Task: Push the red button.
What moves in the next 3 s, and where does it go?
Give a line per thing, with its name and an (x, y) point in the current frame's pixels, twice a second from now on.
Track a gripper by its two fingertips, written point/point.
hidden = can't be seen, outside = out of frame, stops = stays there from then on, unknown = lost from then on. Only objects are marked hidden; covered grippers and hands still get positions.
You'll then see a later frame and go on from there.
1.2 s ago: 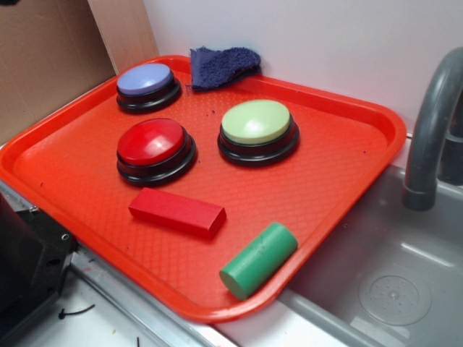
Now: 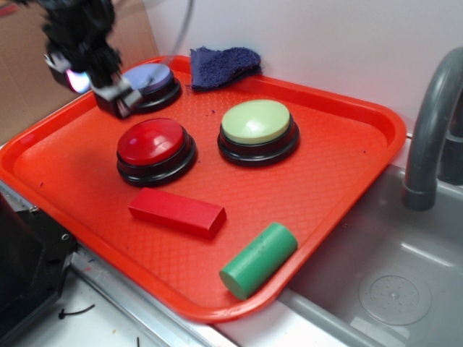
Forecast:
robot's right gripper: (86, 87)/(123, 107) (109, 120)/(143, 143) (104, 112)/(139, 133) (95, 88)/(134, 109) (92, 80)/(131, 101) (88, 67)/(128, 86) (81, 60)/(120, 79)

